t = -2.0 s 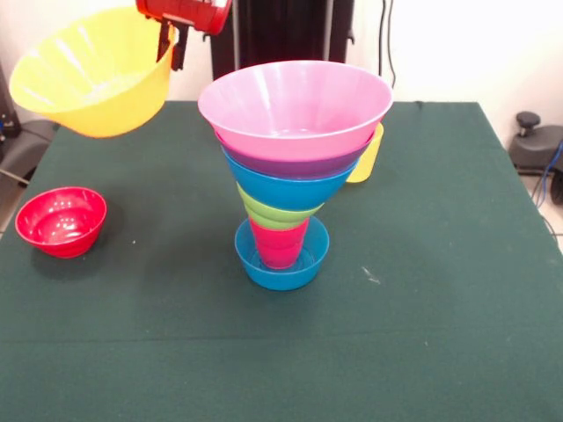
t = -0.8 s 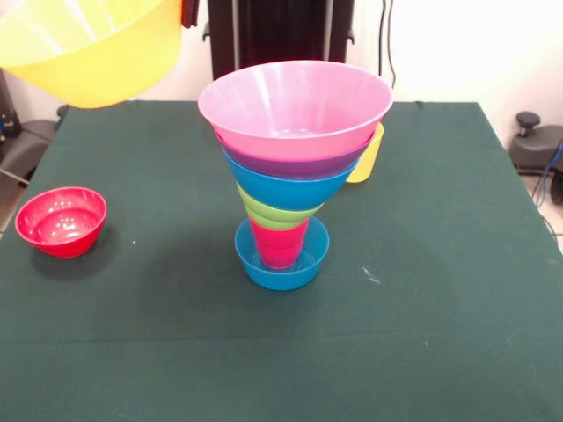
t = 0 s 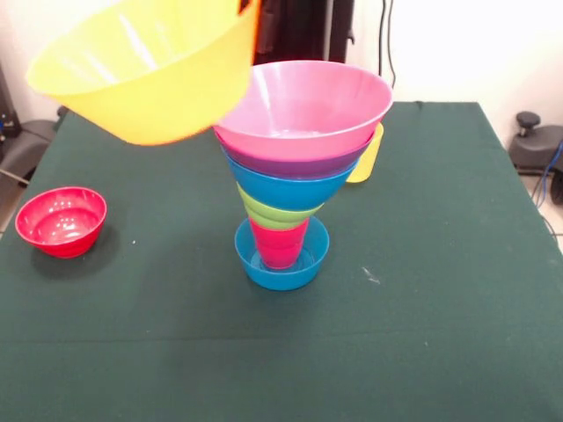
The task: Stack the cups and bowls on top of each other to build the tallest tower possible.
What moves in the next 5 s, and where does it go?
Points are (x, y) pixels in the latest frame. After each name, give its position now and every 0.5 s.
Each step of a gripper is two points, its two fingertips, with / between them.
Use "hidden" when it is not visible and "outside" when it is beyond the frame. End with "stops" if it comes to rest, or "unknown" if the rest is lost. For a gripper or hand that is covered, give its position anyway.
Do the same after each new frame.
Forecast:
large yellow bowl: (145, 62) (214, 77) (268, 72) (256, 28) (249, 4) (264, 0) (289, 0) (305, 0) (280, 0) (257, 0) (242, 11)
gripper: (270, 54)/(270, 54) (331, 68)/(331, 68) (367, 51)/(367, 51) (366, 2)/(366, 2) outside outside outside outside outside (344, 10)/(344, 10) (329, 33)/(329, 33)

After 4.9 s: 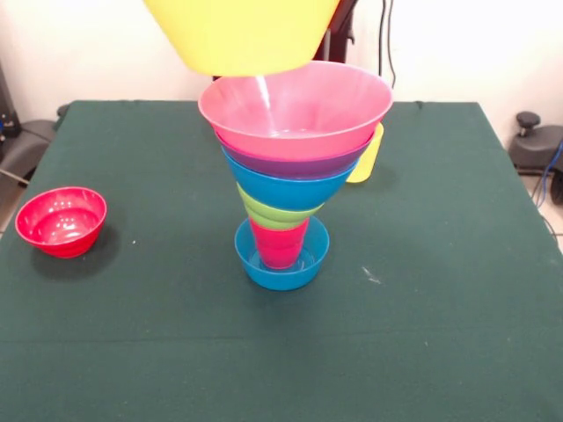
large yellow bowl: (241, 11) (247, 12) (250, 15) (259, 31) (269, 46) (289, 69) (311, 78) (318, 88) (342, 136) stops
large pink bowl: (295, 116) (295, 116) (295, 116) (295, 116) (295, 116) (295, 115) (316, 105) (318, 96) (341, 142) stops
deep purple bowl: (293, 146) (293, 146) (293, 146) (293, 146) (293, 146) (293, 145) (311, 136) (312, 126) (337, 165) (339, 152) (340, 151)
deep blue bowl: (289, 169) (289, 169) (289, 169) (289, 169) (289, 169) (289, 168) (305, 158) (307, 149) (334, 184) (338, 166) (339, 165)
small green bowl: (281, 200) (281, 200) (281, 200) (281, 200) (281, 199) (281, 199) (289, 188) (296, 182) (287, 184) (267, 192) (267, 196)
pink cup: (279, 238) (279, 238) (279, 238) (279, 238) (279, 238) (279, 238) (283, 232) (289, 228) (275, 244) (268, 244) (268, 244)
yellow cup: (360, 150) (360, 150) (360, 150) (360, 150) (360, 150) (360, 150) (360, 150) (360, 150) hidden (352, 102) (350, 102)
gripper: (332, 24)/(332, 24) (331, 34)/(331, 34) (328, 39)/(328, 39) (332, 48)/(332, 48) (340, 61)/(340, 61) (360, 78)/(360, 78) (385, 85)/(385, 85) (389, 86)/(389, 86) (405, 94)/(373, 79) (400, 92)/(368, 77) (399, 91)/(367, 76)

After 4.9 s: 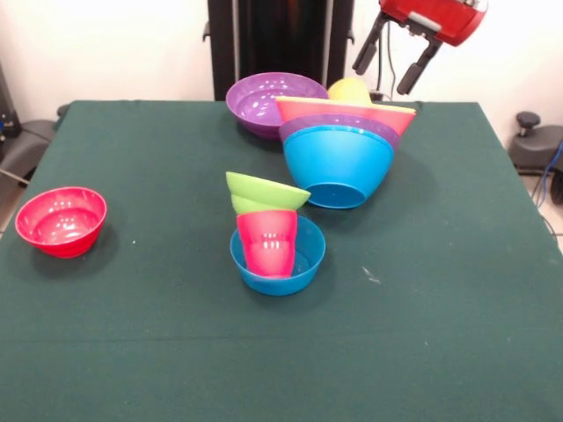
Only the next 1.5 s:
gripper: (399, 91)/(367, 76) (417, 76)/(382, 61) (445, 23)/(401, 6) outside

